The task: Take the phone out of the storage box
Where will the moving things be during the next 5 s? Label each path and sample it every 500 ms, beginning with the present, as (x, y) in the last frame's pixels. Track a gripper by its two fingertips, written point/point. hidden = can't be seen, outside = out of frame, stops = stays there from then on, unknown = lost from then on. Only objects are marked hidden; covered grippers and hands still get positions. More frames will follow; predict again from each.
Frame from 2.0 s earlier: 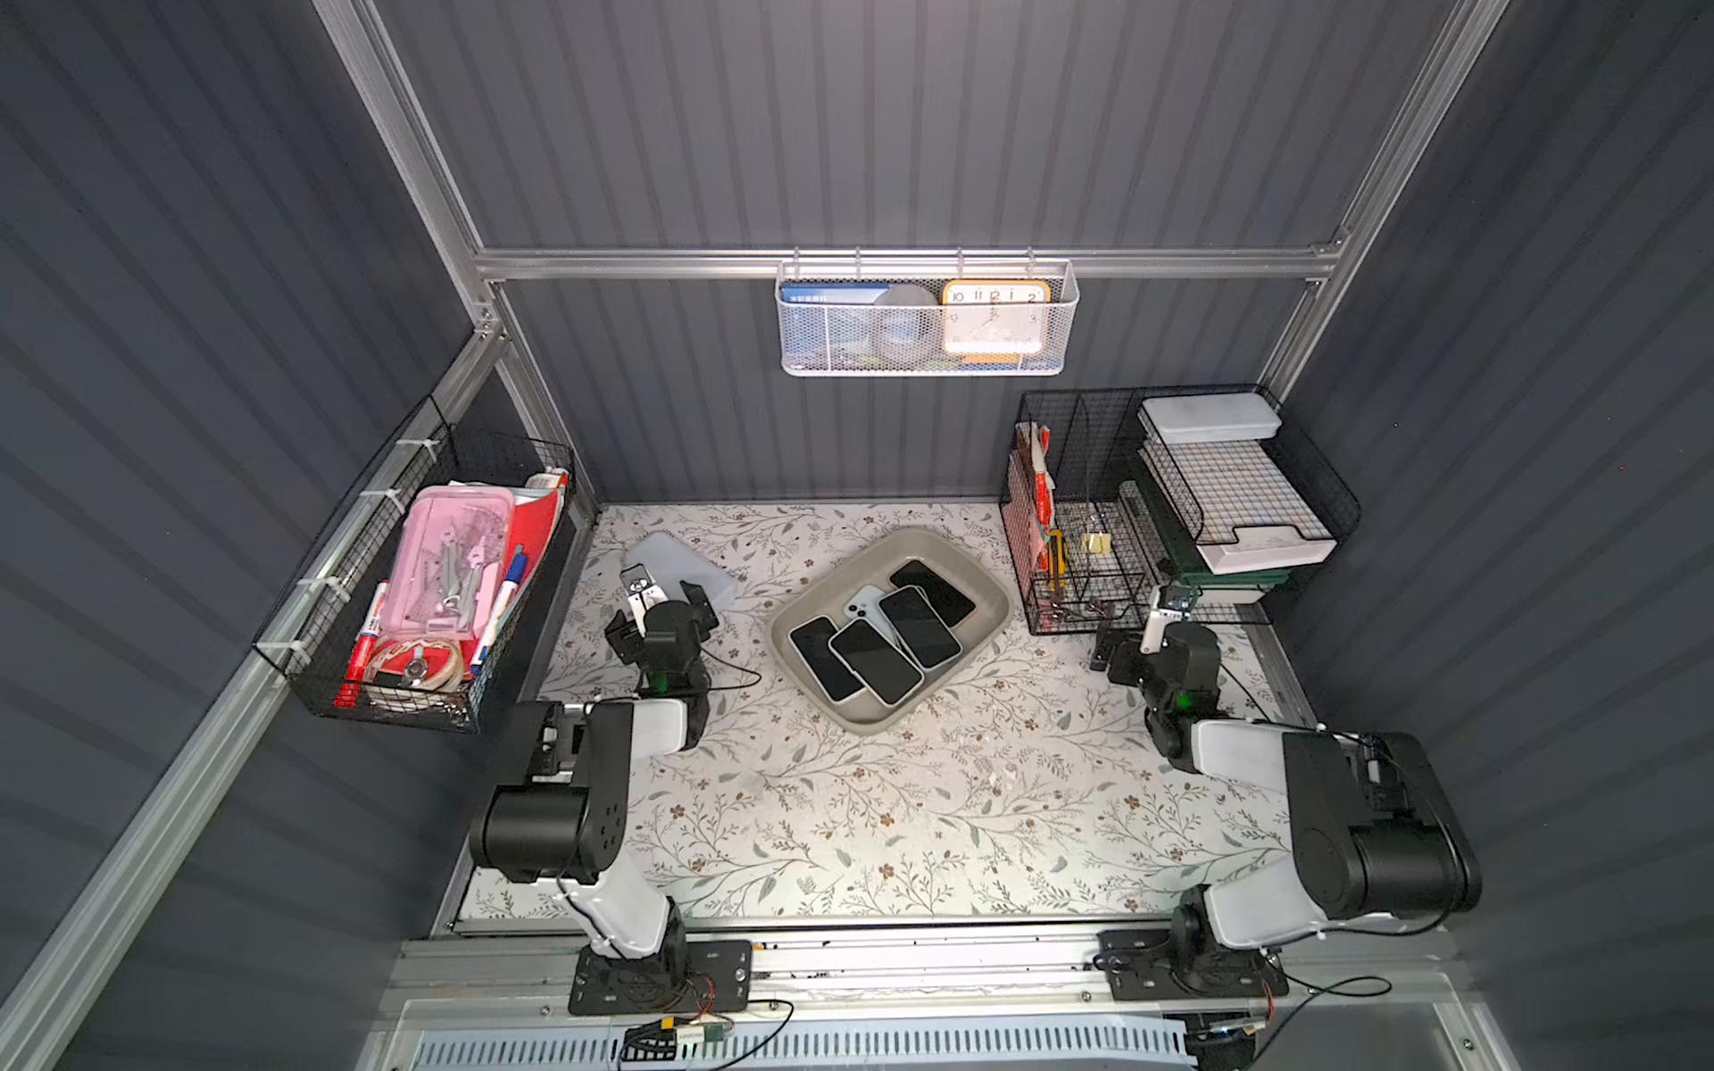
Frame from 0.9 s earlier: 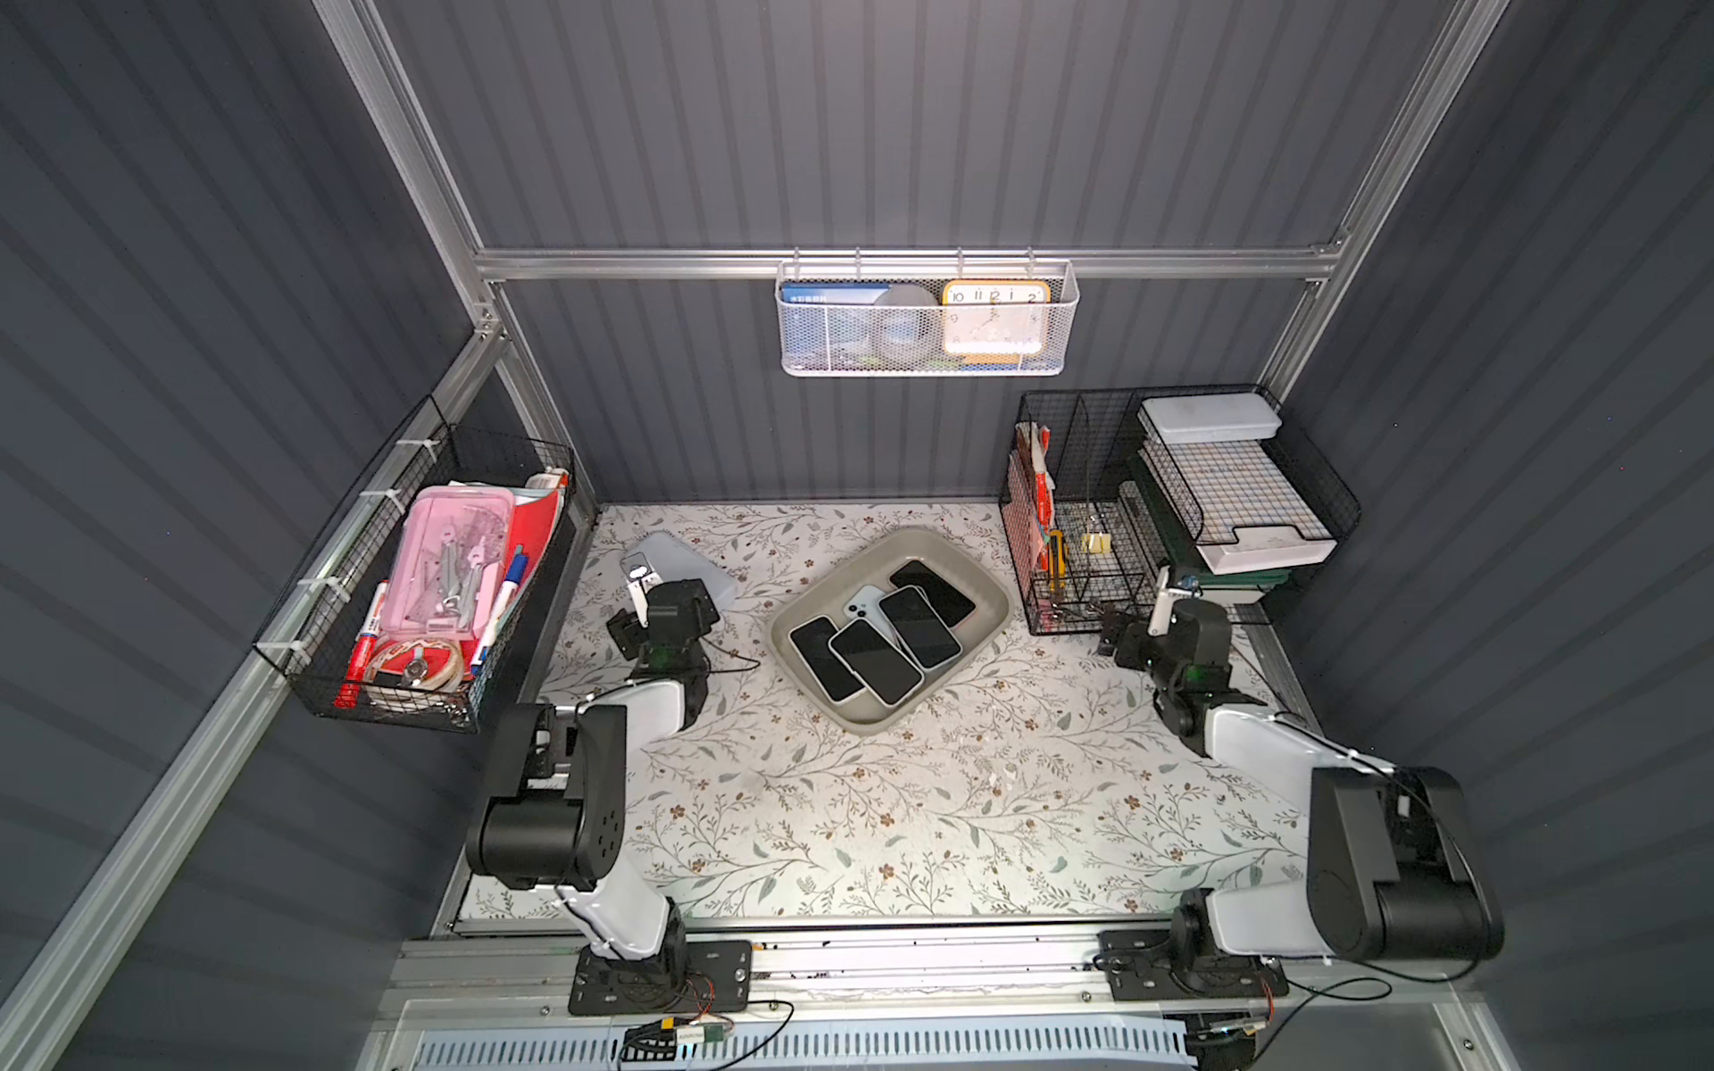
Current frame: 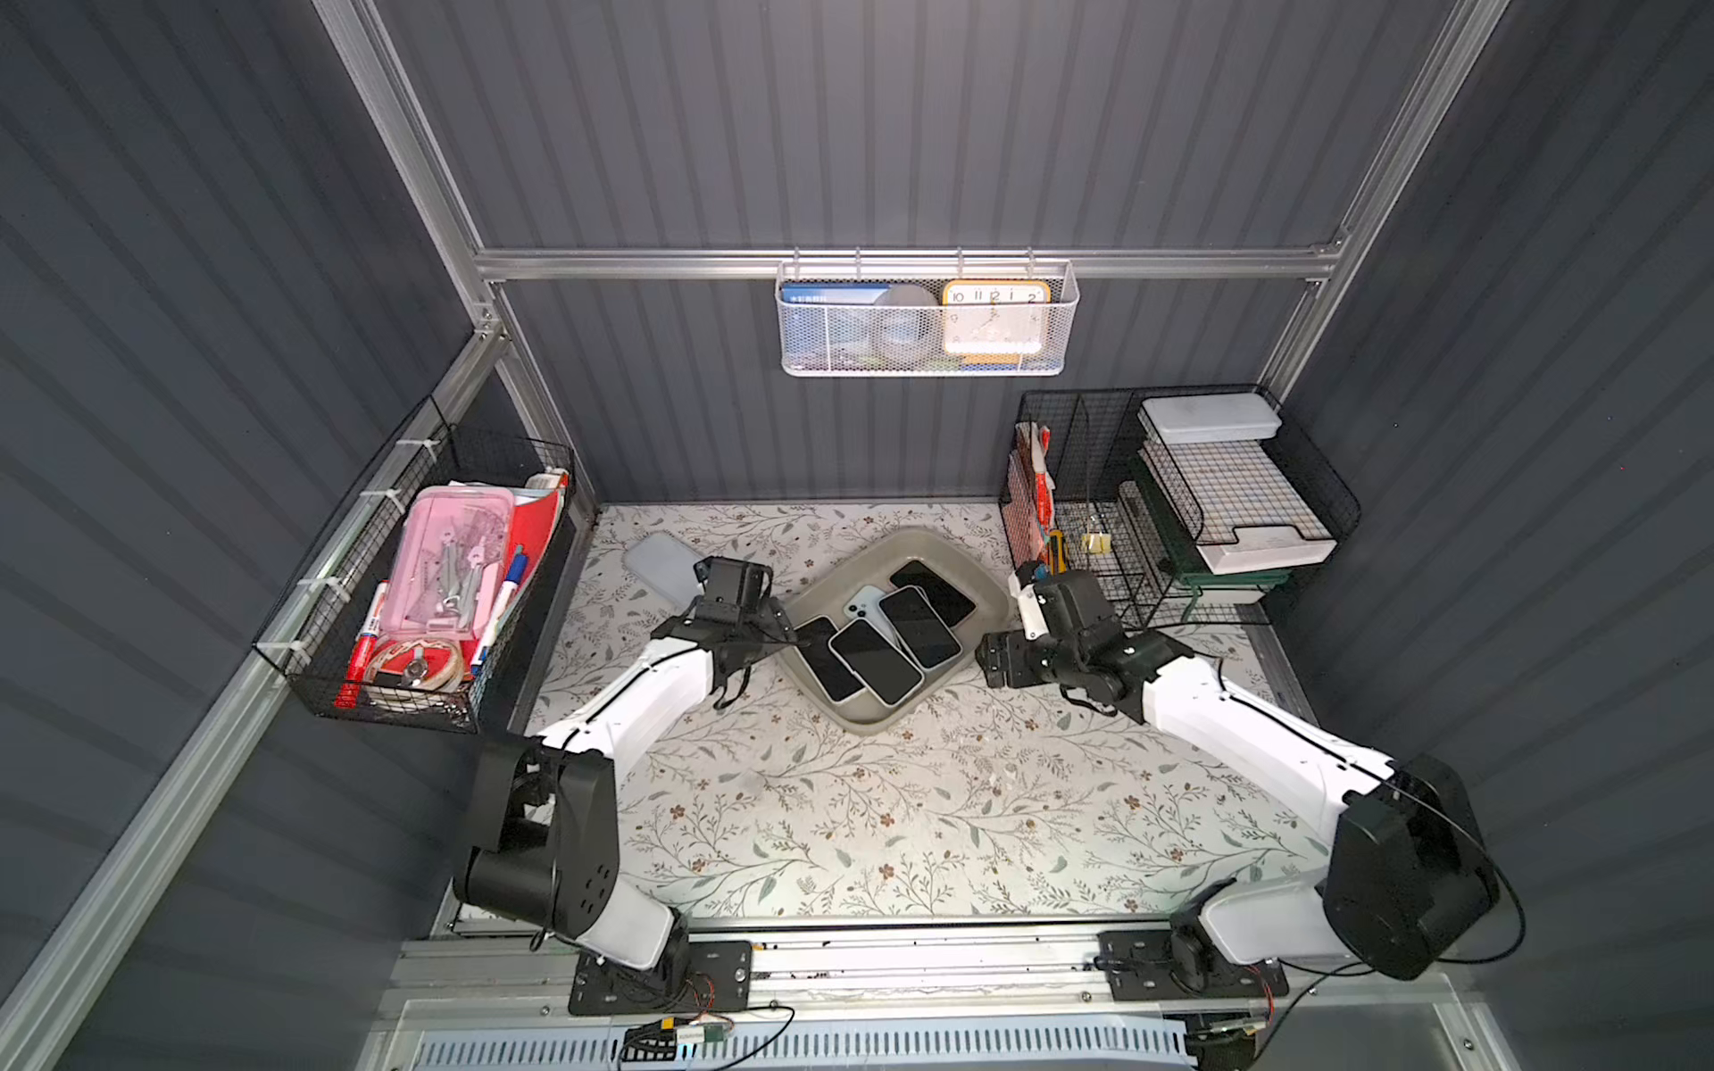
all-black phone: (932, 592) (932, 592) (940, 605) (948, 619) stops
robot's left gripper: (740, 646)/(784, 624) (765, 670)/(793, 653) (790, 666)/(795, 662) (782, 644)/(787, 642) (770, 627)/(801, 622) (747, 612)/(791, 603) (745, 634)/(789, 624) (748, 638)/(792, 628) (747, 634)/(792, 624) (749, 651)/(792, 640) (766, 663)/(791, 656)
robot's right gripper: (978, 655)/(1030, 645) (978, 657)/(1031, 647) (980, 660)/(1033, 650) (969, 665)/(1022, 651) (928, 650)/(986, 636) (902, 644)/(959, 637) (893, 642)/(950, 637) (888, 642)/(945, 636) (893, 646)/(945, 640) (896, 643)/(941, 638) (912, 586)/(963, 582)

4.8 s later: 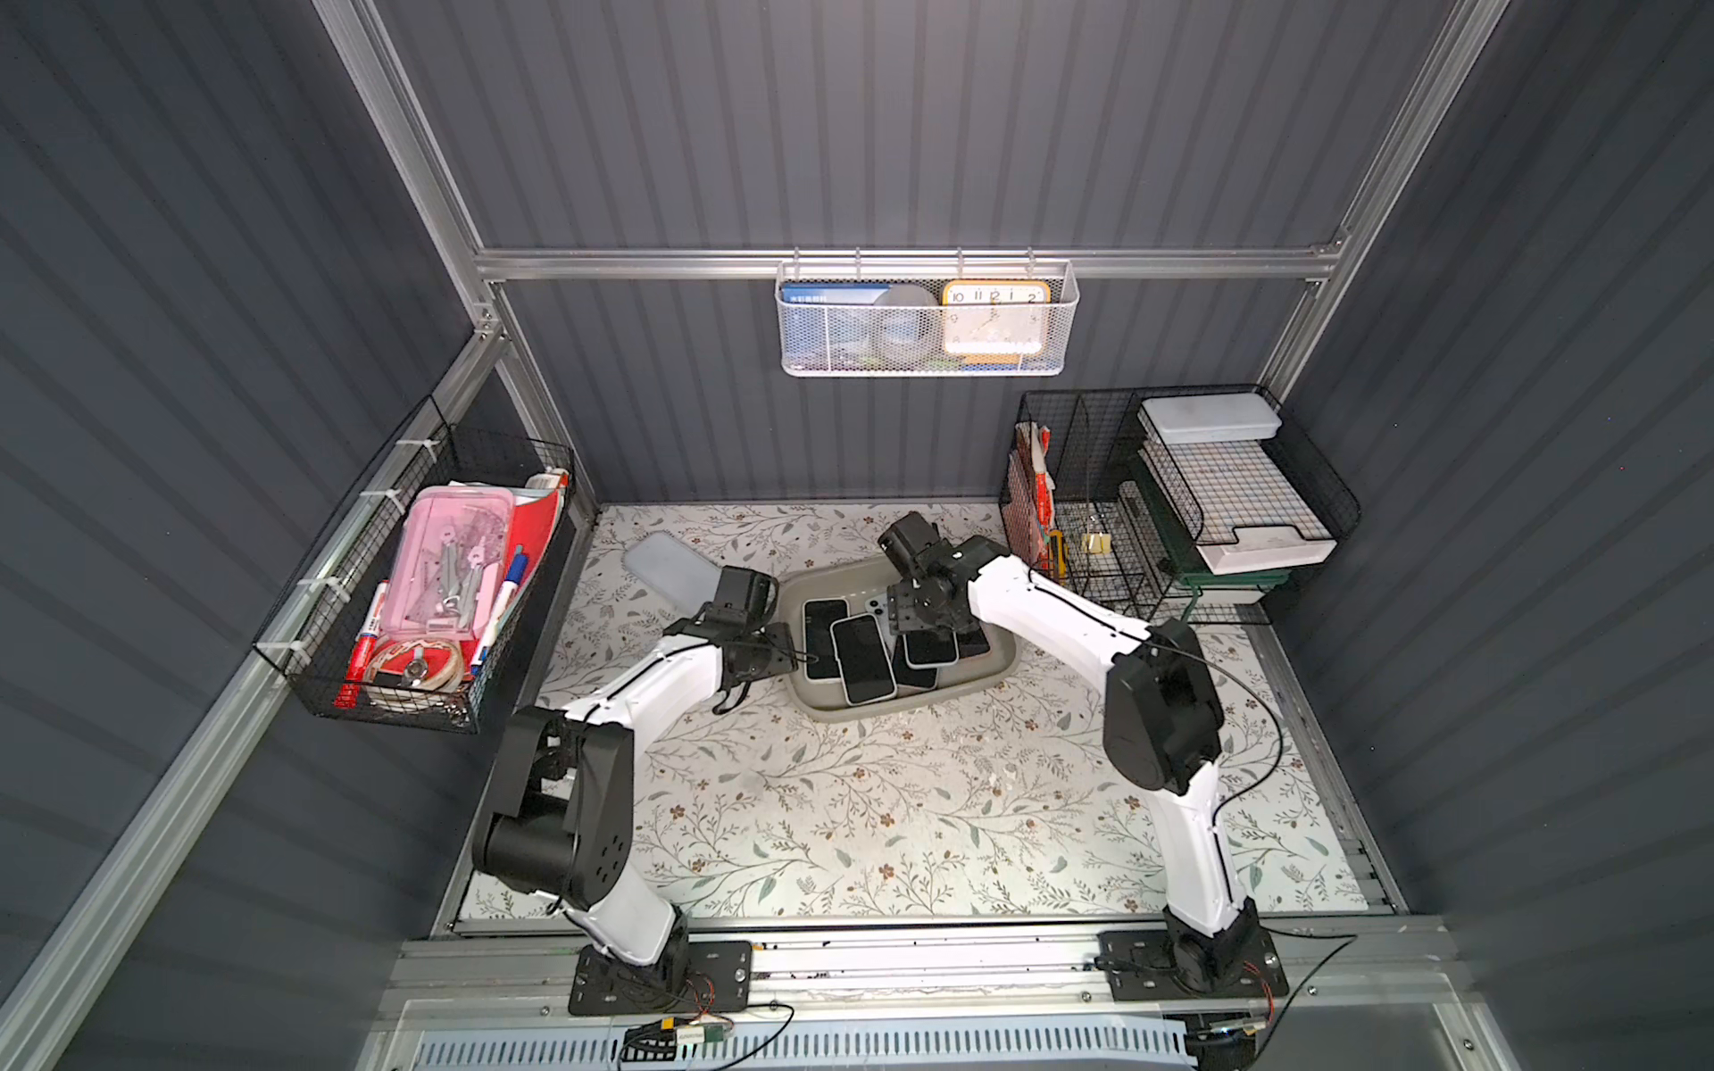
black phone with pale blue rim: (924, 627) (991, 639) (1069, 707) (1098, 705) (1101, 698) (1101, 696) (1101, 696) hidden hidden hidden hidden
robot's right gripper: (901, 617)/(948, 612) (964, 632)/(1017, 626) (1038, 702)/(1090, 697) (1071, 701)/(1120, 699) (1073, 692)/(1124, 688) (989, 617)/(1051, 603) (853, 653)/(912, 636) (832, 657)/(891, 646) (825, 663)/(883, 651) (837, 664)/(886, 653) (840, 665)/(886, 654)

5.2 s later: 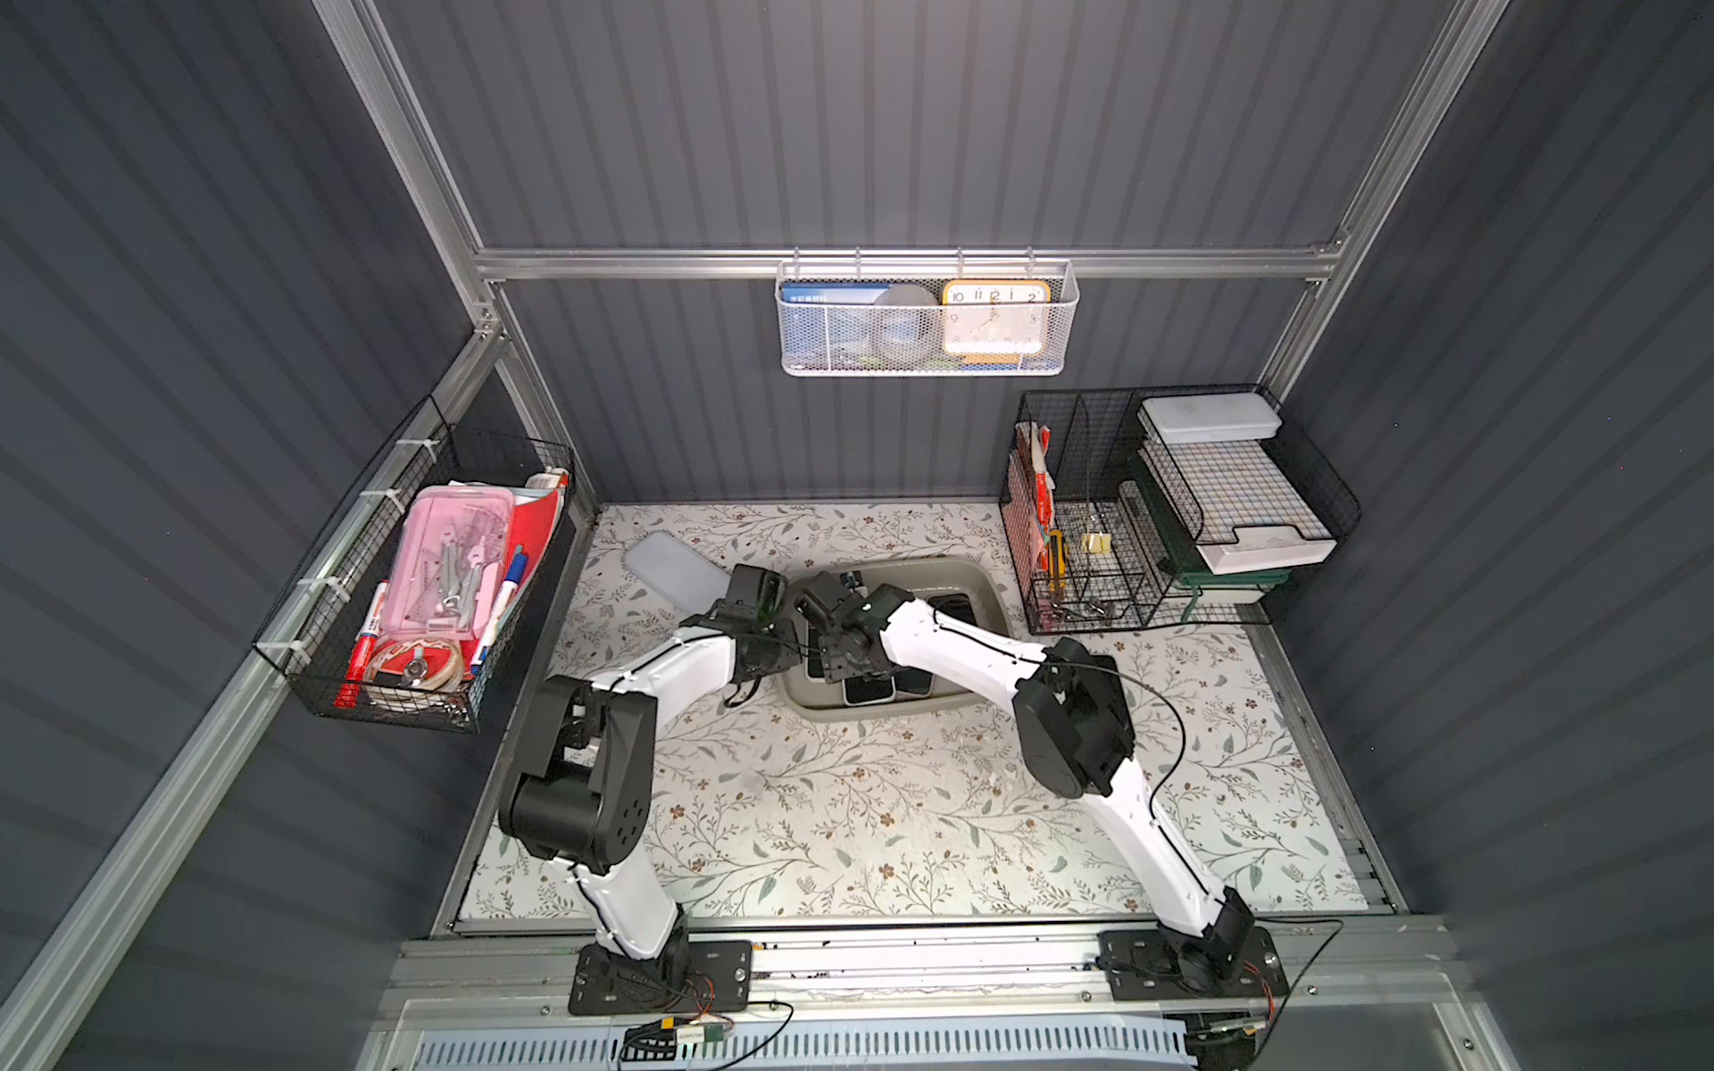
grey storage tray: (897, 635) (897, 635) (897, 635) (897, 635) (897, 635) (890, 632) (887, 632) (878, 637) (862, 680) stops
black phone with white rim: (865, 659) (910, 608) (1055, 669) (1058, 700) (1046, 711) (1042, 694) stops
black phone with dark rim: (913, 651) (913, 651) (913, 651) (913, 651) (913, 651) (906, 646) (905, 645) (900, 651) (884, 688) stops
light blue phone: hidden (897, 635) (897, 635) (897, 635) (897, 635) (890, 630) (889, 629) (881, 635) (865, 669) stops
black phone with cream rim: (830, 637) (830, 637) (830, 637) (830, 637) (830, 637) (823, 635) (822, 635) (814, 645) (793, 691) stops
all-black phone: (956, 629) (956, 629) (956, 629) (956, 629) (956, 629) (949, 625) (948, 624) (940, 624) (921, 656) stops
robot's left gripper: (781, 654)/(785, 653) (781, 653)/(785, 652) (780, 652)/(784, 651) (780, 652)/(784, 651) (779, 652)/(783, 651) (775, 651)/(779, 650) (773, 651)/(777, 650) (767, 666)/(771, 664) (749, 718)/(754, 715) (737, 729)/(776, 707) (724, 692)/(771, 673)
robot's right gripper: (841, 663)/(887, 653) (884, 599)/(935, 593) (1022, 671)/(1076, 666) (1030, 705)/(1081, 701) (1020, 713)/(1068, 709) (1016, 691)/(1064, 688) (1011, 650)/(1074, 648) (911, 658)/(973, 648) (873, 672)/(935, 665) (859, 687)/(920, 681) (855, 679)/(916, 672)

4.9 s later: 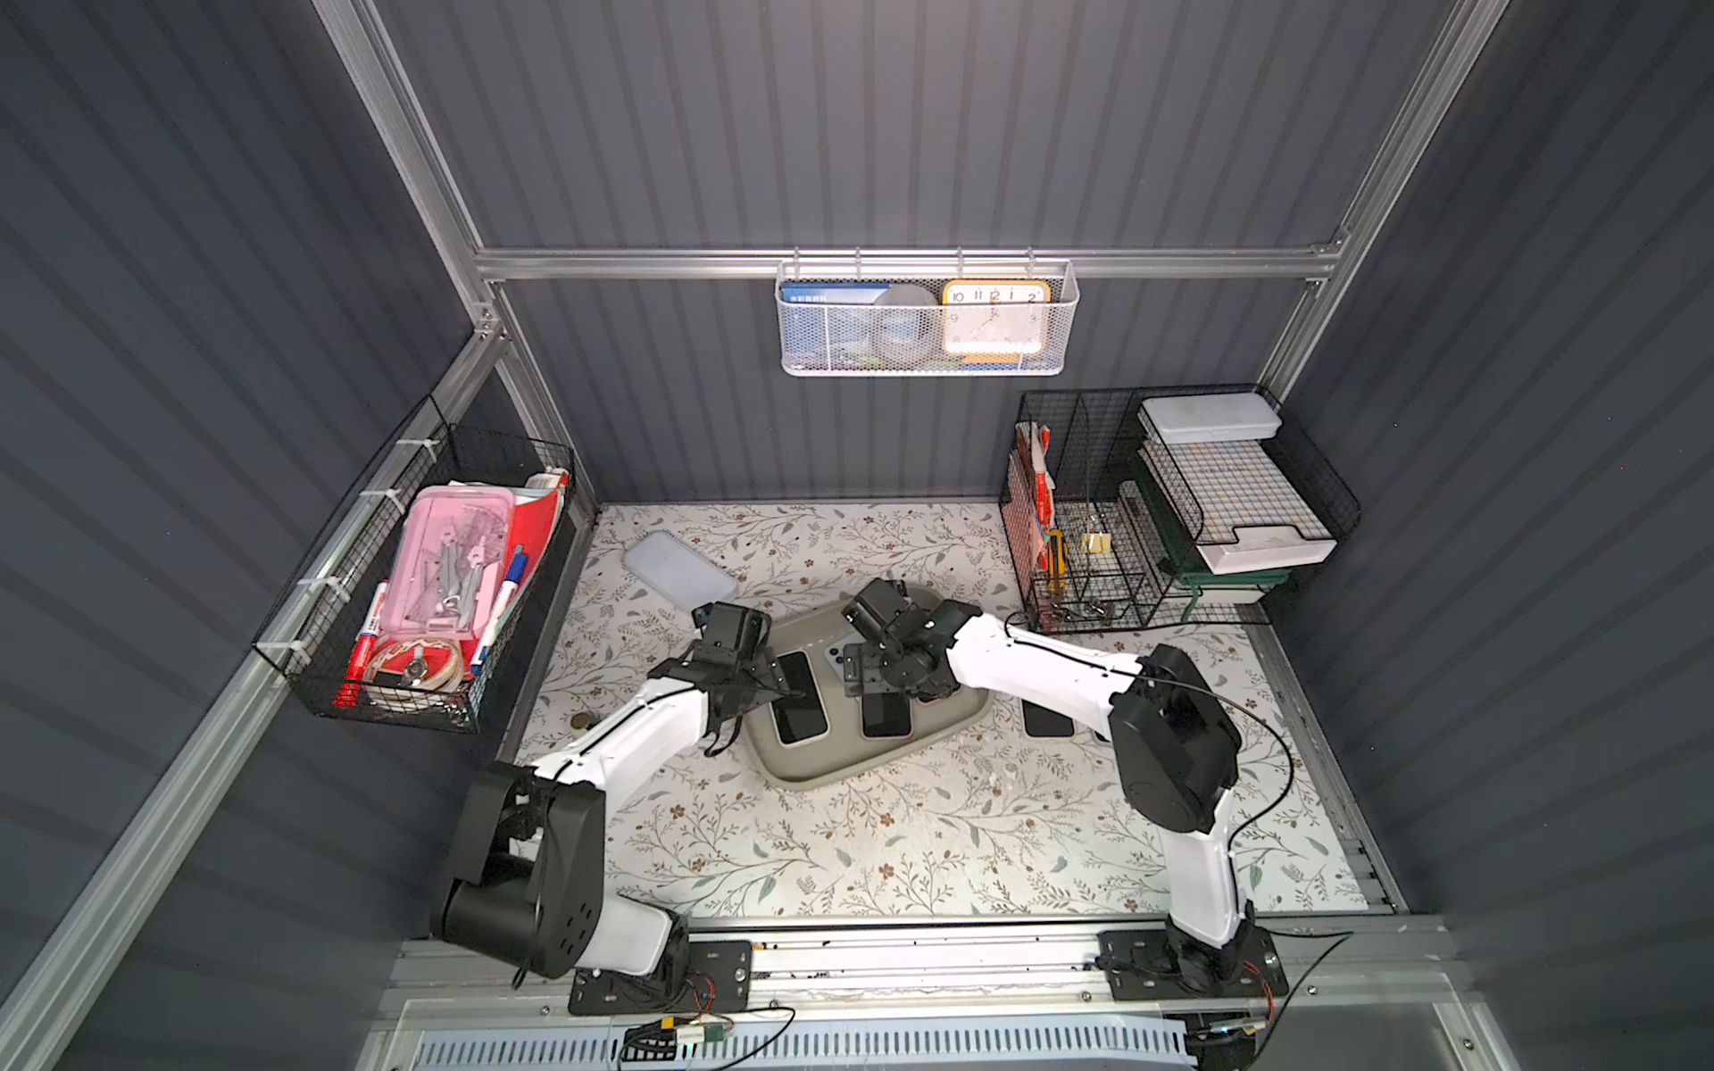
black phone with dark rim: (884, 693) (884, 693) (884, 693) (884, 693) (894, 685) (977, 661) (1071, 686) (1131, 693) (1159, 693) stops
robot's right gripper: (854, 678)/(915, 672) (845, 672)/(901, 665) (853, 684)/(912, 675) (856, 685)/(902, 677) (864, 678)/(912, 669) (933, 637)/(985, 634) (1047, 680)/(1096, 674) (1107, 682)/(1155, 685) (1127, 683)/(1174, 683) (1138, 682)/(1184, 682) (1133, 677)/(1190, 678)

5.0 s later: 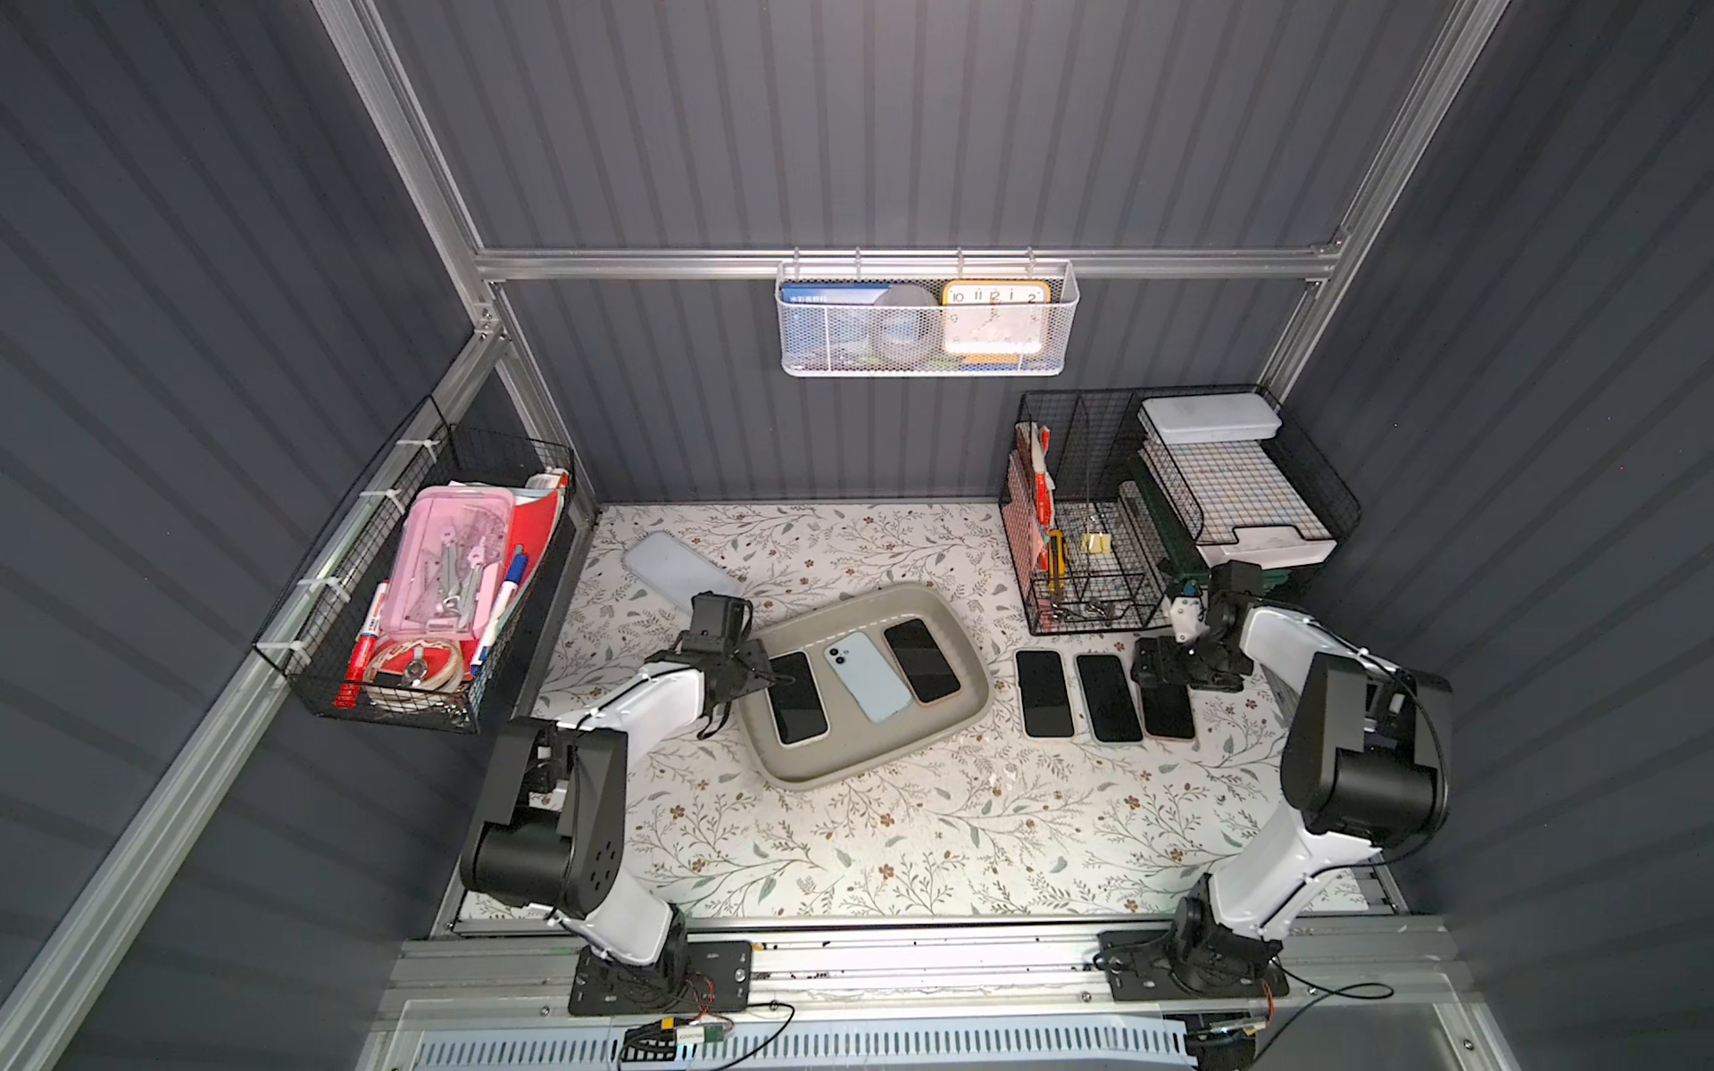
light blue phone: (868, 675) (868, 675) (868, 675) (868, 675) (868, 675) (868, 675) (869, 676) (871, 671) (873, 641) (854, 602) (858, 599)
robot's left gripper: (728, 678)/(766, 665) (728, 680)/(766, 666) (728, 680)/(766, 667) (728, 680)/(766, 667) (728, 680)/(766, 667) (728, 680)/(766, 667) (729, 680)/(767, 667) (729, 680)/(767, 667) (722, 673)/(766, 658) (737, 609)/(783, 596) (776, 566)/(804, 554)
robot's right gripper: (1133, 677)/(1190, 678) (1102, 655)/(1165, 643) (915, 681)/(962, 642) (858, 681)/(899, 647) (844, 699)/(883, 668) (843, 689)/(887, 656) (846, 692)/(882, 665) (849, 692)/(885, 666) (850, 642)/(887, 631) (847, 601)/(861, 612) (855, 597)/(867, 604)

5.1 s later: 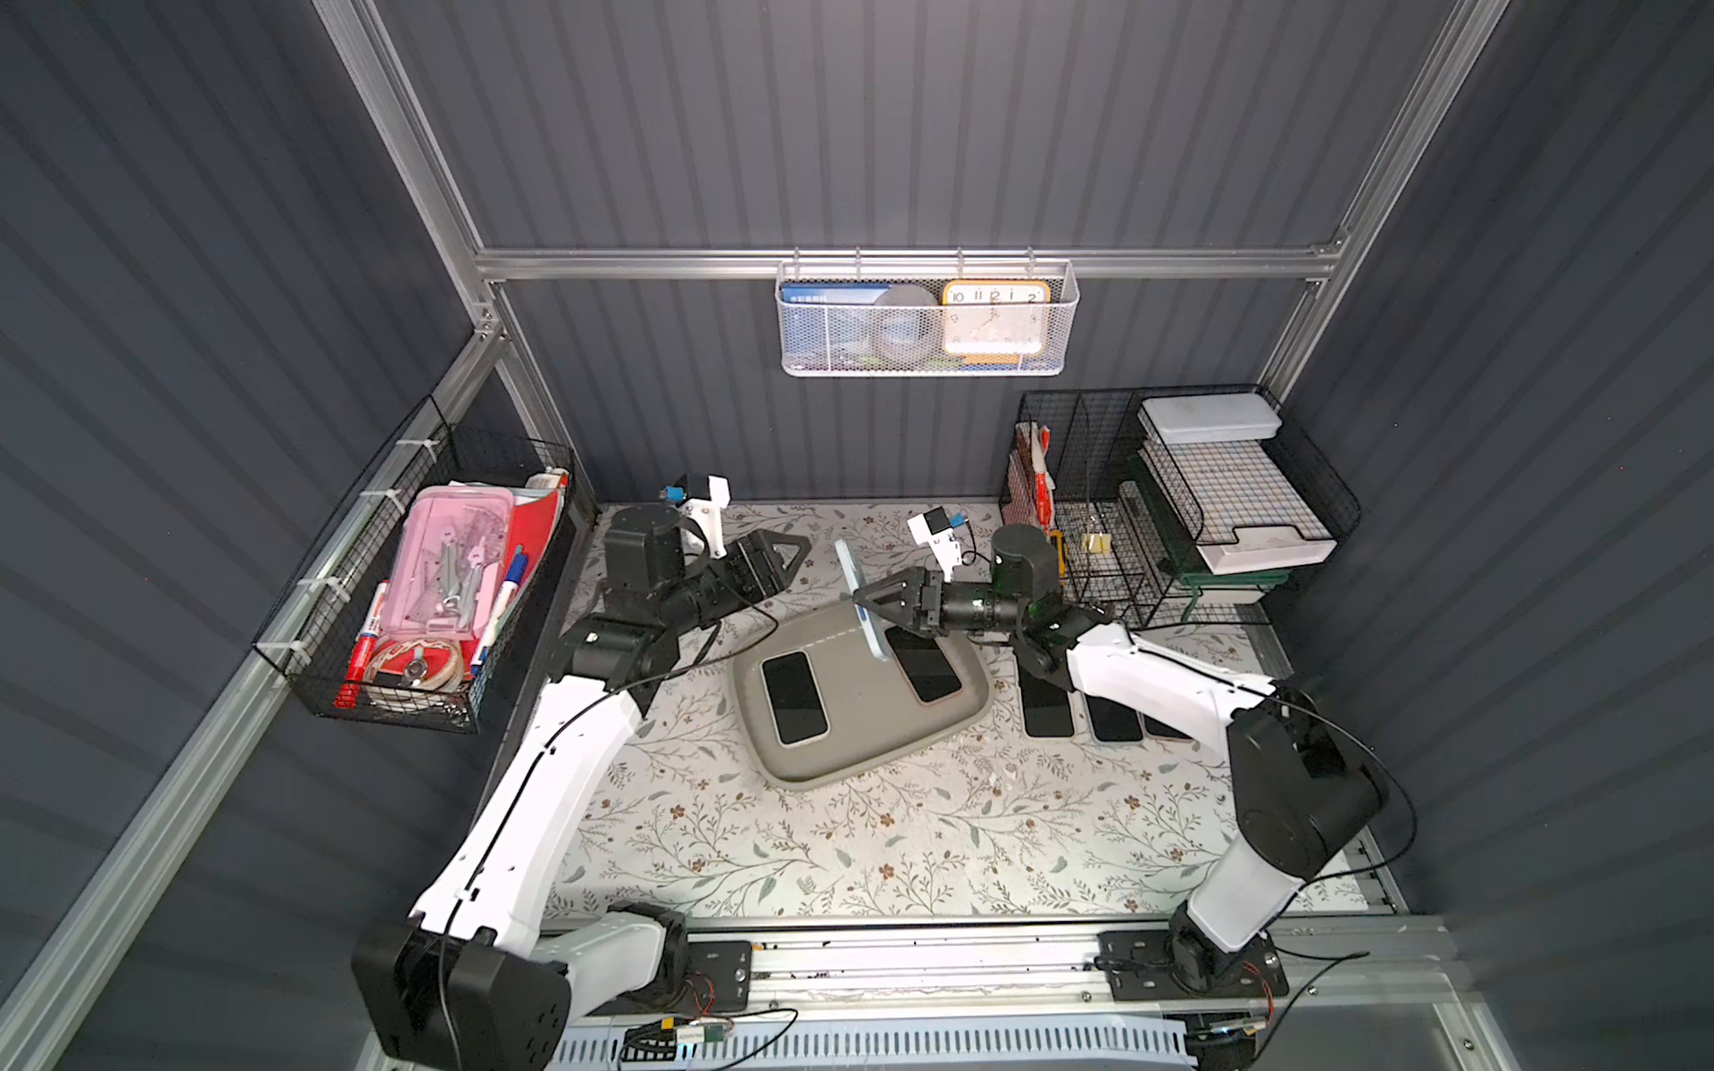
light blue phone: (860, 600) (854, 637) (854, 640) (860, 640) (838, 648) (822, 643) (854, 661) stops
robot's left gripper: (785, 558)/(810, 546) (800, 564)/(827, 548) (803, 582)/(834, 567) (827, 592)/(849, 582) (825, 584)/(831, 581) (805, 577)/(812, 574) (800, 582)/(806, 580) (801, 583)/(808, 580) (796, 577)/(803, 574) (794, 570)/(801, 567) (796, 566)/(812, 559)
robot's right gripper: (856, 602)/(869, 607) (845, 642)/(868, 636) (840, 645)/(867, 631) (838, 642)/(867, 626) (841, 639)/(882, 614) (849, 669)/(900, 628) (806, 681)/(852, 641) (793, 659)/(836, 629) (792, 651)/(824, 632) (799, 641)/(809, 636) (800, 637)/(804, 635)

